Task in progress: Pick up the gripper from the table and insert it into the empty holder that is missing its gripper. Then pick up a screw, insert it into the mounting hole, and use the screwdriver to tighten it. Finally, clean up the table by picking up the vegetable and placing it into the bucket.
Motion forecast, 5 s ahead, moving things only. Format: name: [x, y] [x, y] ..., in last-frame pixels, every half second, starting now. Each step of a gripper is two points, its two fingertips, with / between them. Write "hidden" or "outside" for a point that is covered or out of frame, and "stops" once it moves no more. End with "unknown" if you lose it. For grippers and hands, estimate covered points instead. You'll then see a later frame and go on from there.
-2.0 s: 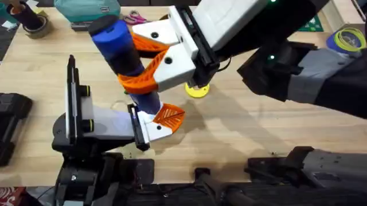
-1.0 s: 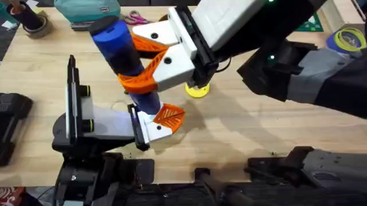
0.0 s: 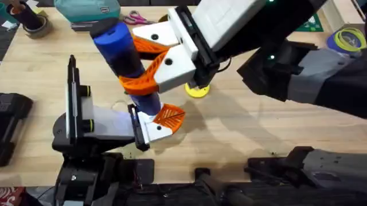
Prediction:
blue electric screwdriver: [127, 67] [128, 69] [127, 67] [125, 62] [127, 65] [128, 68] [127, 59] [126, 52] [123, 55] [126, 63] [130, 68]
right gripper: [120, 78]/[119, 52] [122, 82]/[120, 54] [120, 79]/[120, 53] [116, 70]/[117, 47] [119, 75]/[119, 51] [121, 81]/[120, 54] [120, 72]/[119, 46] [120, 65]/[119, 39] [117, 71]/[116, 43] [121, 78]/[120, 50] [124, 82]/[123, 55]

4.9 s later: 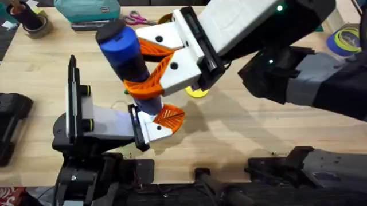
blue electric screwdriver: [130, 68] [130, 69] [130, 70] [129, 70] [129, 67] [131, 45] [151, 28] [203, 28] [245, 43] [250, 73] [250, 75]
left gripper: [184, 112]/[185, 113] [184, 112]/[185, 113] [184, 112]/[185, 113] [184, 112]/[185, 113] [184, 112]/[185, 113] [184, 112]/[185, 113] [184, 112]/[185, 113] [184, 112]/[185, 113] [184, 112]/[185, 113] [184, 111]/[185, 114] [181, 104]/[187, 118]
right gripper: [124, 82]/[123, 55] [124, 84]/[123, 57] [124, 84]/[123, 57] [124, 84]/[123, 57] [121, 77]/[121, 52] [111, 40]/[115, 21] [126, 14]/[132, 1] [183, 22]/[190, 7] [229, 48]/[235, 30] [236, 82]/[237, 65] [236, 83]/[237, 56]

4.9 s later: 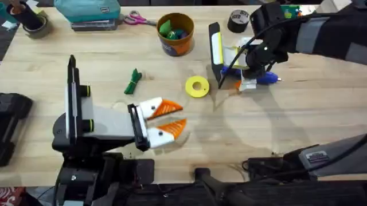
green toy vegetable bundle: [133, 82] [133, 82] [133, 82] [133, 82] [133, 82] [133, 82] [133, 82] [133, 82] [129, 54] [126, 26] [152, 28]
left gripper: [183, 108]/[186, 119] [174, 90]/[188, 116] [159, 74]/[182, 98] [138, 66]/[170, 80] [126, 68]/[159, 80] [118, 72]/[145, 80] [119, 80]/[142, 85] [123, 84]/[138, 86] [122, 56]/[133, 57] [121, 27]/[128, 28] [146, 27]/[157, 30]
right gripper: [236, 88]/[236, 62] [239, 65]/[242, 31] [249, 46]/[276, 16] [260, 56]/[301, 37] [262, 71]/[300, 56] stops

